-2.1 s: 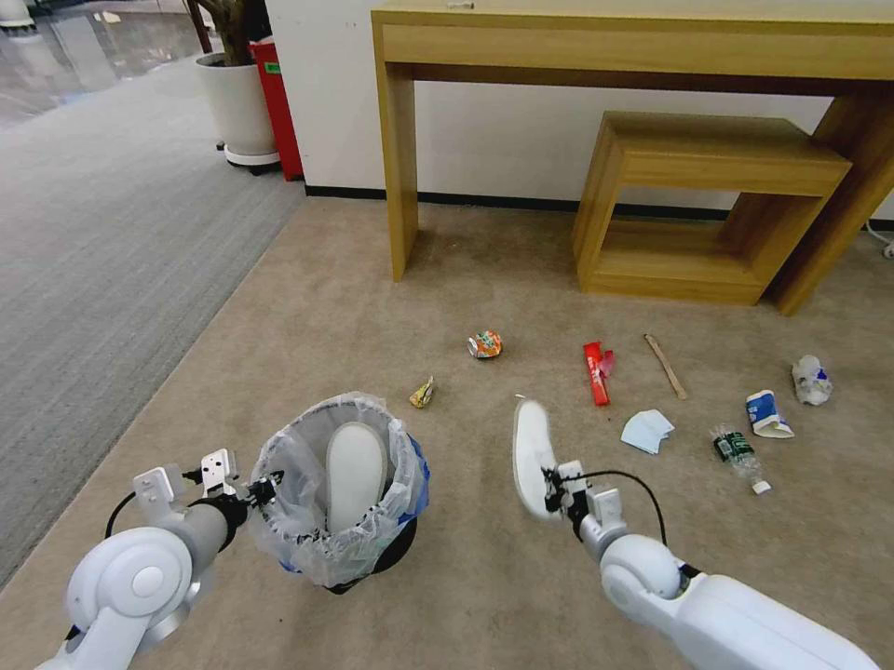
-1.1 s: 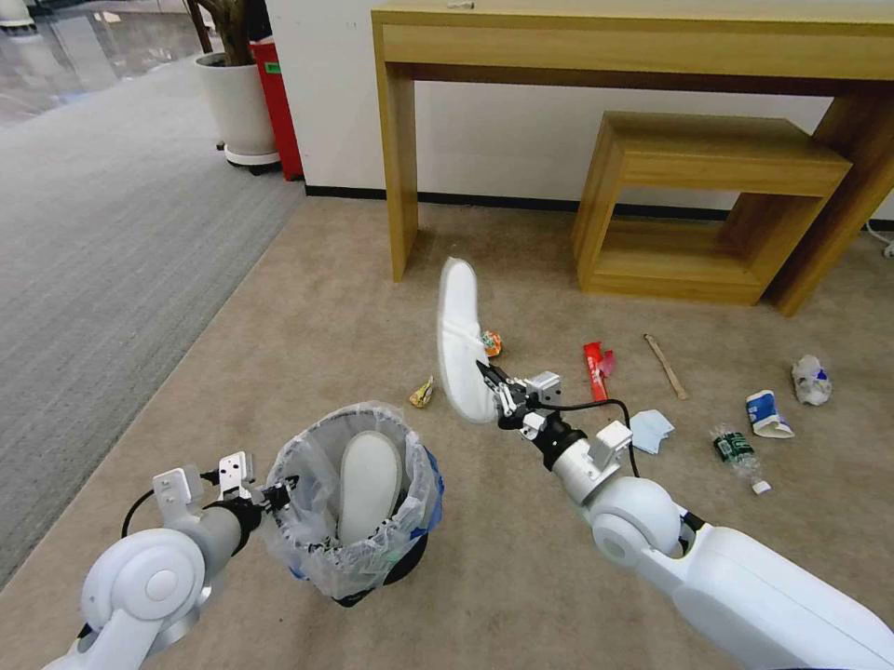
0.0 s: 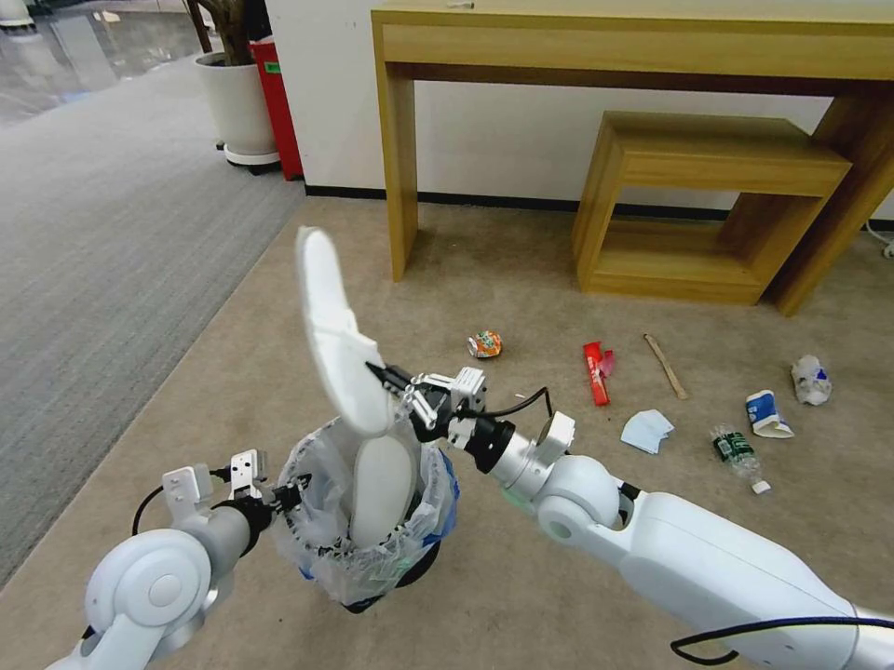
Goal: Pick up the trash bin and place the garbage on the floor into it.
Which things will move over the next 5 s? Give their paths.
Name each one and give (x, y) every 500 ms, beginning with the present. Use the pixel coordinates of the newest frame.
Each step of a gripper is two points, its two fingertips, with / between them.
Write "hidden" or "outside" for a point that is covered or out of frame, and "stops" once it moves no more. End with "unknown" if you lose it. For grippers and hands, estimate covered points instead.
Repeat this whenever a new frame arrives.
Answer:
trash bin with plastic liner: (367, 512) (370, 510) (371, 505) (372, 501) (369, 499) (363, 495) (359, 494) (355, 494) (346, 494) (333, 493) (328, 493)
white slipper: (342, 336) (310, 371) (305, 391) (304, 409) (313, 416) (345, 473) (348, 497) (344, 498) (336, 498) (323, 496) (315, 496)
white slipper: (381, 496) (385, 494) (387, 490) (388, 487) (384, 484) (381, 480) (379, 477) (375, 477) (368, 477) (355, 476) (349, 476)
robot's left gripper: (310, 480)/(310, 479) (313, 478)/(314, 478) (317, 474)/(317, 474) (316, 472)/(316, 472) (312, 467)/(313, 467) (308, 466)/(308, 466) (307, 465)/(307, 465) (300, 468)/(301, 467) (286, 471)/(286, 471) (276, 470)/(277, 470) (269, 470)/(269, 470)
robot's right gripper: (368, 369)/(368, 369) (337, 404)/(337, 404) (335, 425)/(334, 425) (340, 435)/(340, 435) (350, 442)/(350, 443) (365, 432)/(351, 462) (370, 436)/(354, 470) (432, 342)/(401, 370) (514, 311)/(466, 329) (587, 322)/(540, 333) (611, 339)/(565, 349)

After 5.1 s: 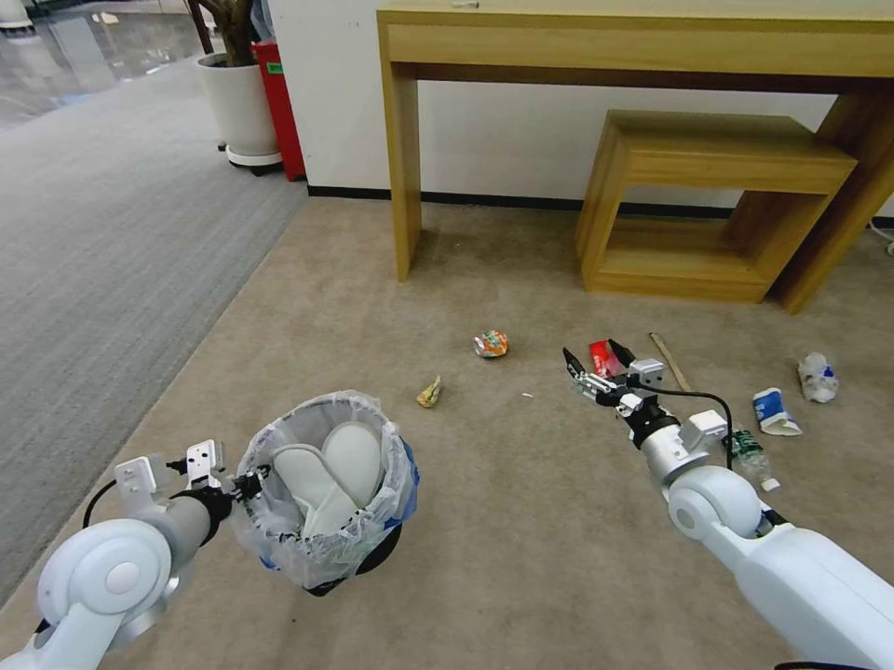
yellow snack wrapper: (430, 394) (482, 394) (486, 395) (485, 408) (485, 422) (487, 445) (490, 469) (494, 490) (494, 512) (497, 530) (497, 535)
robot's right gripper: (611, 342)/(566, 351) (606, 345)/(562, 355) (605, 347)/(559, 357) (612, 349)/(566, 361) (610, 350)/(566, 361) (607, 352)/(563, 363) (605, 351)/(561, 362) (602, 353)/(559, 365) (602, 353)/(558, 366) (599, 356)/(553, 371) (596, 380)/(550, 392)

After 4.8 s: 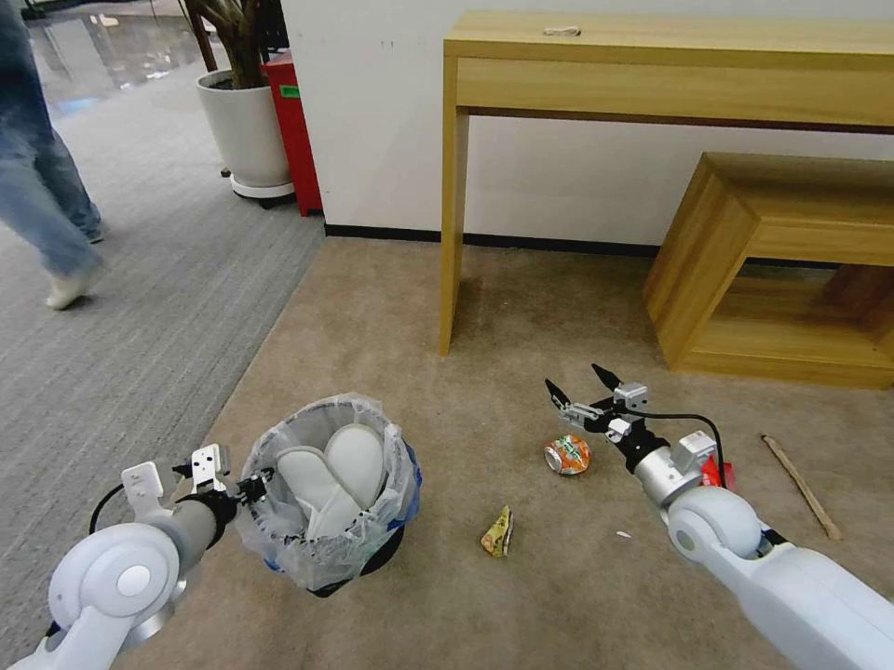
robot's right gripper: (595, 370)/(548, 385) (590, 403)/(544, 411) (590, 437)/(544, 443) (583, 493)/(536, 499) (556, 526)/(512, 532) (546, 536)/(502, 541) (555, 521)/(512, 521) (557, 530)/(514, 528) (552, 537)/(511, 536) (545, 536)/(506, 536) (537, 533)/(499, 534)

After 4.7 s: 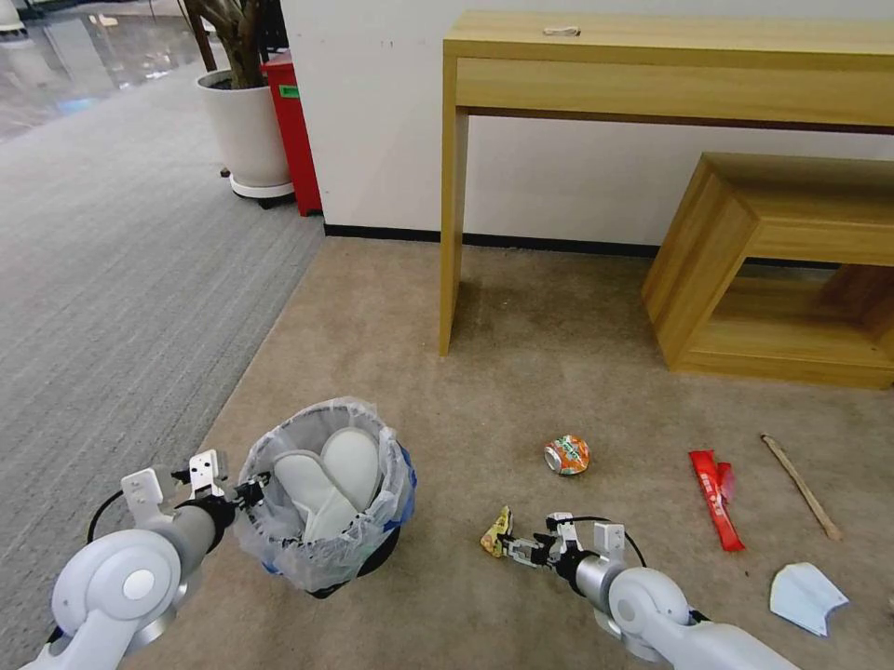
yellow snack wrapper: (497, 535) (497, 535) (497, 535) (497, 535) (498, 535) (498, 535) (499, 535) (500, 535) (499, 535) (506, 529) (511, 492)
robot's right gripper: (535, 536)/(500, 536) (536, 534)/(497, 534) (533, 536)/(494, 536) (530, 536)/(492, 536) (525, 532)/(488, 532) (520, 532)/(485, 533) (515, 535)/(490, 536) (510, 536)/(497, 536) (506, 536)/(501, 537) (511, 531)/(511, 531) (523, 490)/(522, 490)

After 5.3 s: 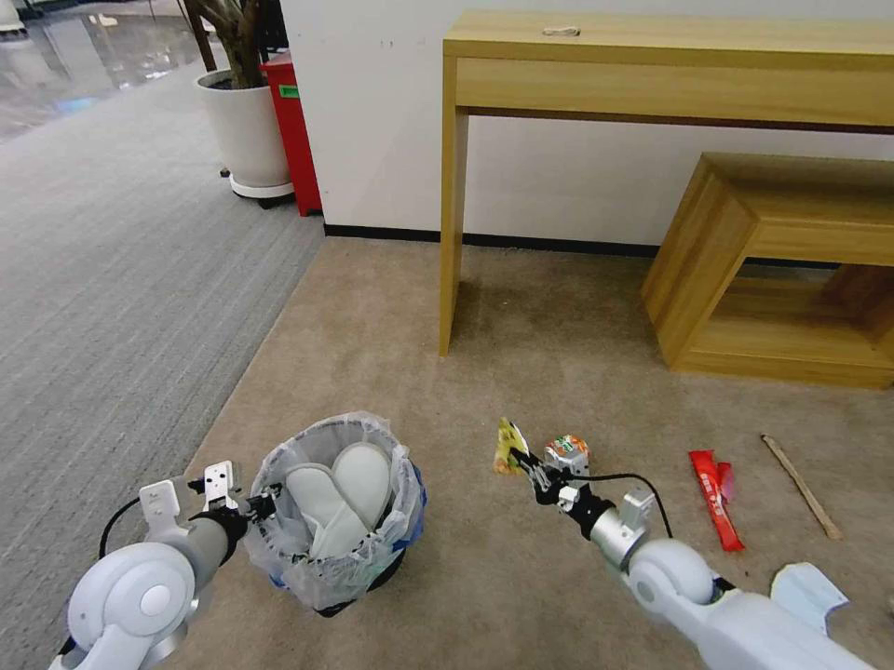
trash bin with plastic liner: (337, 514) (341, 519) (345, 522) (348, 523) (348, 522) (347, 514) (345, 503) stops
white slipper: (327, 515) (332, 519) (338, 521) (341, 522) (341, 520) (340, 512) (338, 502) stops
white slipper: (358, 497) (363, 502) (369, 505) (373, 507) (374, 506) (372, 497) (371, 485) stops
yellow snack wrapper: (510, 448) (479, 434) (441, 434) (394, 436) (350, 445) (337, 457) (338, 464) (338, 468) (338, 505) (340, 531) (337, 530)
robot's left gripper: (280, 488)/(281, 488) (285, 491)/(286, 491) (292, 493)/(293, 493) (295, 491)/(296, 491) (296, 489)/(297, 489) (294, 482)/(294, 481) (290, 466)/(291, 466) stops
robot's right gripper: (513, 450)/(513, 450) (480, 435)/(480, 435) (455, 443)/(455, 443) (398, 437)/(398, 438) (353, 440)/(353, 441) (345, 454)/(345, 454) (349, 458)/(349, 458) (348, 463)/(348, 463) (349, 455)/(345, 475) (358, 441)/(348, 496) (392, 378)/(364, 437)

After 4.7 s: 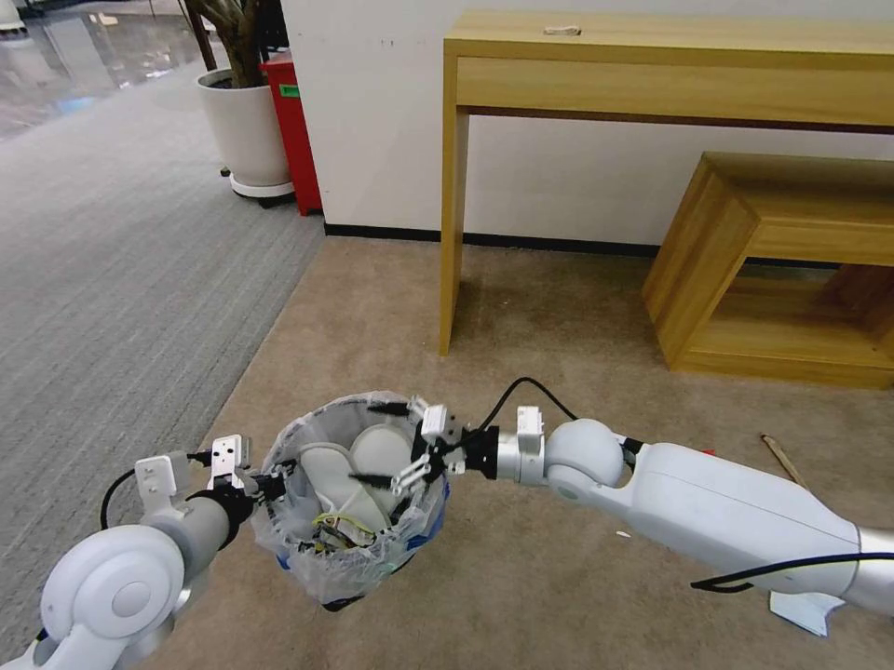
trash bin with plastic liner: (351, 500) (344, 496) (338, 493) (336, 493) (336, 495) (338, 498) (336, 498) (334, 497) (333, 497) stops
white slipper: (342, 497) (336, 494) (329, 492) (327, 491) (328, 493) (331, 496) (328, 496) (326, 495) (324, 494) stops
white slipper: (376, 480) (369, 478) (363, 475) (360, 475) (361, 476) (364, 480) (362, 479) (361, 478) (359, 477) stops
yellow snack wrapper: (341, 532) (334, 529) (326, 527) (325, 526) (325, 528) (327, 532) (325, 532) (323, 531) stops
robot's left gripper: (296, 462)/(296, 462) (291, 465)/(292, 464) (282, 462)/(282, 462) (277, 461)/(278, 461) (276, 462)/(276, 462) (284, 464)/(285, 464) (279, 464)/(279, 464) (278, 464)/(278, 464) (276, 463)/(277, 463) (273, 463)/(274, 463) (268, 463)/(268, 463)
robot's right gripper: (365, 427)/(351, 497) (444, 332)/(405, 374) (550, 315)/(503, 341) (621, 319)/(569, 335) (632, 330)/(580, 345) (644, 333)/(591, 349) (642, 338)/(590, 354) (644, 337)/(592, 353) (641, 338)/(589, 355) stops

